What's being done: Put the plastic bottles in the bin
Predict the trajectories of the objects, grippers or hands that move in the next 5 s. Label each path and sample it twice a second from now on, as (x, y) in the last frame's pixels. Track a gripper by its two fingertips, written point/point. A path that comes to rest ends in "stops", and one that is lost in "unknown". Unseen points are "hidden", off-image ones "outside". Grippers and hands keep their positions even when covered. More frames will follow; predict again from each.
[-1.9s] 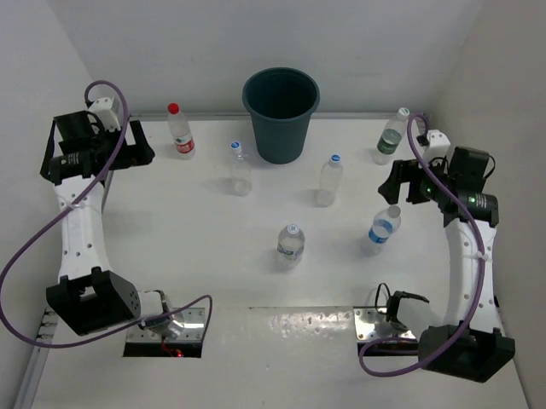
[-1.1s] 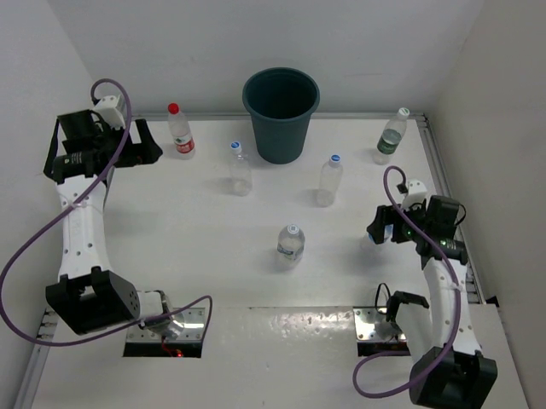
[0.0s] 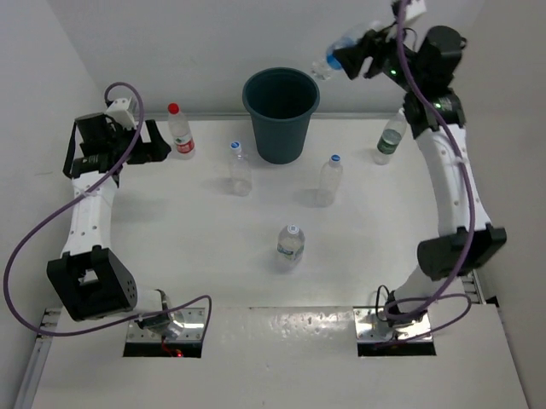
blue-label bottle with white cap: (346, 51) (301, 76) (280, 91) (269, 108) (273, 120) (272, 120) (270, 117) stops
red-label bottle with red cap: (181, 131) (181, 131) (181, 131) (184, 128) (171, 59) (236, 60) (280, 82) (278, 103) stops
green-label bottle with white cap: (391, 137) (391, 137) (391, 137) (391, 137) (391, 137) (391, 137) (391, 137) (391, 136) (399, 116) (353, 37) (295, 76)
robot's left gripper: (141, 148)/(169, 147) (139, 138)/(167, 137) (157, 132)/(182, 132) (173, 122)/(191, 124) (163, 71)/(176, 72) (236, 17)/(249, 25) (277, 76)/(298, 88) (258, 60)/(283, 74) (178, 82)/(206, 87) (175, 144)/(199, 151) (203, 163)/(224, 177)
robot's right gripper: (337, 49)/(356, 40) (281, 81)/(298, 75) (284, 90)/(307, 82) (354, 88)/(380, 88) (396, 130)/(424, 136) (399, 131)/(428, 135) (390, 136)/(417, 138) (385, 128)/(408, 126) (394, 106)/(410, 106) (339, 21)/(357, 12) (294, 65)/(309, 58)

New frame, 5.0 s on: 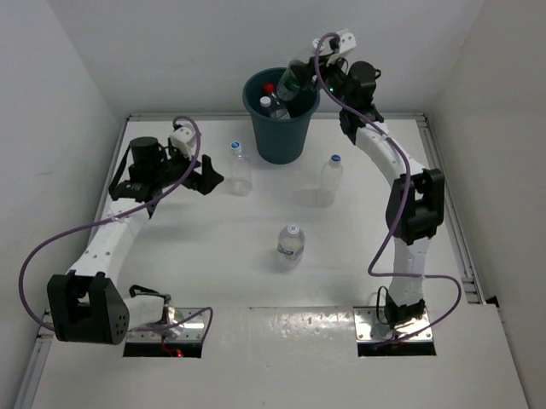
green-label bottle with white cap: (297, 74) (275, 110) (275, 111) (275, 111) (275, 111) (276, 112) (283, 123) stops
clear bottle with blue cap: (240, 170) (240, 170) (243, 164) (235, 119) (262, 52) (293, 79) (293, 107) (293, 107) (293, 107) (293, 107) hidden
clear bottle with blue cap: (329, 181) (329, 181) (329, 181) (329, 181) (329, 181) (329, 181) (330, 178) (335, 151) (317, 57) (294, 77) (296, 93)
robot's left gripper: (201, 162)/(222, 176) (217, 159)/(239, 171) (229, 148)/(250, 159) (235, 128)/(243, 132) (228, 9)/(240, 18) (274, 67)/(292, 73) (222, 52)/(249, 58) (168, 89)/(198, 94) (175, 131)/(202, 134) (186, 145)/(212, 150) (249, 197)/(262, 219)
robot's right gripper: (295, 64)/(310, 57) (286, 76)/(311, 64) (353, 97)/(383, 86) (357, 171)/(383, 164) (344, 188)/(367, 179) (329, 188)/(350, 175) (321, 180)/(343, 167) (329, 157)/(340, 150) (326, 34)/(341, 25) (281, 66)/(303, 54) (308, 49)/(336, 37)

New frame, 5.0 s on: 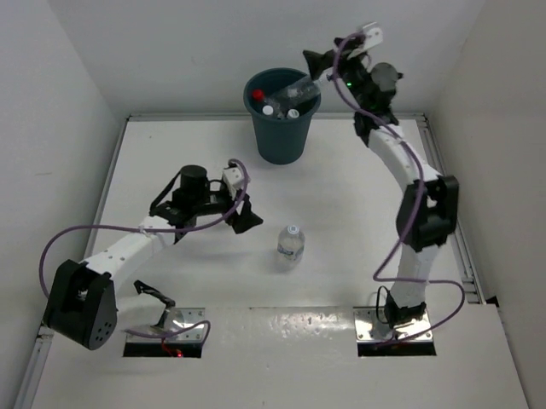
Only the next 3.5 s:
wide clear bottle with blue-white label: (291, 246) (291, 246) (297, 245) (299, 242) (286, 125) (267, 84) (275, 94) (275, 99)
robot's left gripper: (250, 197)/(262, 219) (283, 220)/(281, 249) (297, 230)/(291, 259) (305, 222)/(303, 248) (296, 131)/(304, 152) (250, 43)/(271, 63) (263, 60)/(285, 83) (263, 31)/(291, 60)
robot's right gripper: (308, 48)/(336, 37) (394, 60)/(429, 53) (396, 89)/(428, 84) (394, 99)/(424, 94) (395, 111)/(425, 106) (394, 120)/(423, 116) (393, 126)/(422, 123) (394, 126)/(423, 122)

